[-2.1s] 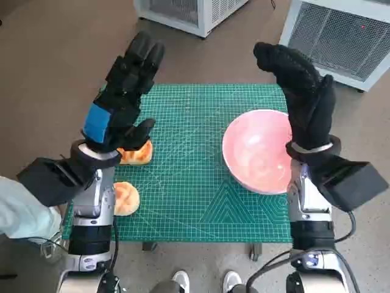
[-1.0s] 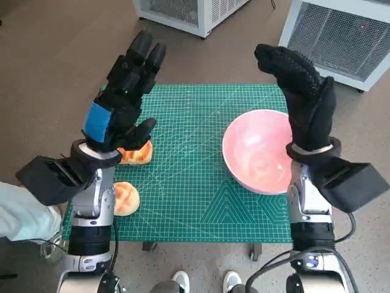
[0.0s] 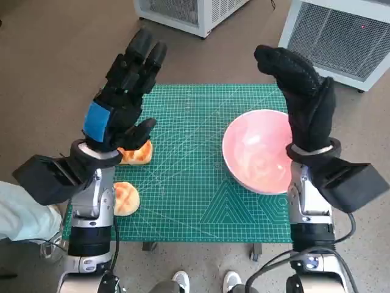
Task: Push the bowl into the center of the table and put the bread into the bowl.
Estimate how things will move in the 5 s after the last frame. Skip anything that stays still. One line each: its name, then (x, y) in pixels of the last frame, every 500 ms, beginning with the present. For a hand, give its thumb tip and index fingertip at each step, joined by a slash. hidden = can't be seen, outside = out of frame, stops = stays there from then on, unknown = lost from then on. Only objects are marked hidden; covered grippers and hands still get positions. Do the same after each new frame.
pink bowl: (270, 152) (270, 152) (270, 152) (270, 152) (270, 152) (265, 150) (248, 151) (226, 149) (215, 150) stops
hand on the left: (154, 121)/(163, 44) (155, 121)/(163, 44) (155, 121)/(162, 44) (154, 120)/(160, 45) (154, 120)/(160, 45) (148, 124)/(153, 49) (139, 130)/(142, 52) (128, 139)/(129, 59) (121, 141)/(118, 62) (121, 141)/(116, 62) (134, 135)/(133, 60)
hand on the right: (330, 79)/(258, 48) (345, 77)/(272, 47) (379, 80)/(330, 55) (389, 93)/(380, 74) (389, 108)/(361, 93) (356, 116)/(327, 107) (325, 115)/(298, 108) (305, 103)/(277, 98) (293, 100)/(264, 96) (293, 96)/(265, 93) (313, 68)/(279, 58)

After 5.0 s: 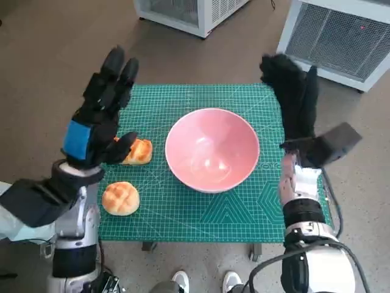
oblong bread loaf: (129, 151) (129, 151) (129, 151) (129, 151) (129, 151) (129, 151) hidden hidden hidden (134, 110) (160, 112)
hand on the left: (135, 134)/(134, 60) (158, 126)/(164, 44) (176, 128)/(183, 37) (169, 136)/(176, 53) (148, 145)/(157, 79) (132, 154)/(142, 104) (135, 161)/(145, 119) (133, 168)/(143, 134) (132, 165)/(142, 131) (135, 144)/(147, 107) (160, 131)/(180, 94)
hand on the right: (314, 67)/(280, 56) (328, 66)/(270, 43) (332, 70)/(262, 44) (331, 70)/(260, 44) (328, 69)/(258, 44) (324, 68)/(256, 45) (325, 67)/(256, 44) (328, 67)/(258, 43) (329, 68)/(259, 44) stops

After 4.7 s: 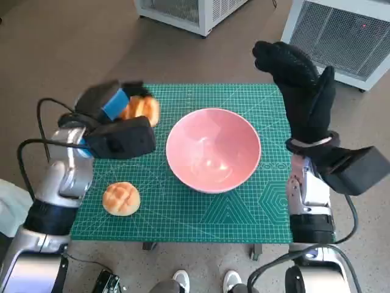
oblong bread loaf: (134, 110) (178, 112) (206, 127) (212, 141) (213, 144) (214, 145) (215, 152) (214, 157) (213, 158) stops
hand on the left: (138, 131)/(151, 95) (175, 131)/(200, 93) (200, 143)/(229, 111) (206, 156)/(233, 127) (196, 160)/(224, 115) (185, 162)/(212, 96) (120, 185)/(144, 114) (88, 203)/(110, 136) (104, 217)/(127, 164) (116, 222)/(137, 178) (123, 216)/(138, 174)
hand on the right: (330, 68)/(259, 44) (331, 69)/(259, 45) (332, 71)/(261, 47) (336, 72)/(265, 47) (336, 73)/(265, 48) (335, 75)/(264, 49) (331, 76)/(260, 50) (327, 75)/(256, 50) (324, 73)/(254, 49) (322, 71)/(252, 47) (322, 70)/(253, 47)

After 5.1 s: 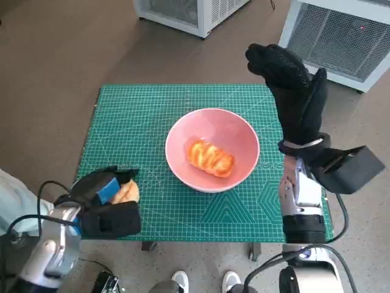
round bread bun: (122, 195) (121, 180) (121, 165) (135, 134) (162, 104) (198, 116) (214, 131) (218, 146) (223, 143) stops
hand on the left: (124, 215)/(138, 173) (121, 200)/(136, 160) (118, 186)/(135, 147) (131, 157)/(151, 114) (156, 127)/(182, 80) (191, 135)/(218, 98) (207, 149)/(236, 114) (209, 160)/(239, 112) (212, 141)/(230, 80) (197, 124)/(206, 58) (170, 108)/(172, 43)
hand on the right: (322, 70)/(253, 46) (324, 70)/(254, 46) (325, 71)/(254, 46) (327, 72)/(255, 46) (329, 75)/(256, 48) (329, 81)/(258, 55) (335, 83)/(263, 56) (341, 81)/(268, 53) (343, 81)/(271, 53) (343, 75)/(270, 48) (341, 66)/(267, 39)

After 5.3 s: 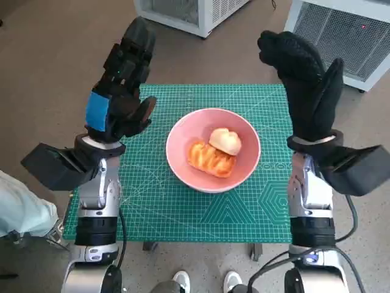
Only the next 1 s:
hand on the left: (154, 99)/(151, 34) (157, 102)/(151, 35) (163, 106)/(152, 37)

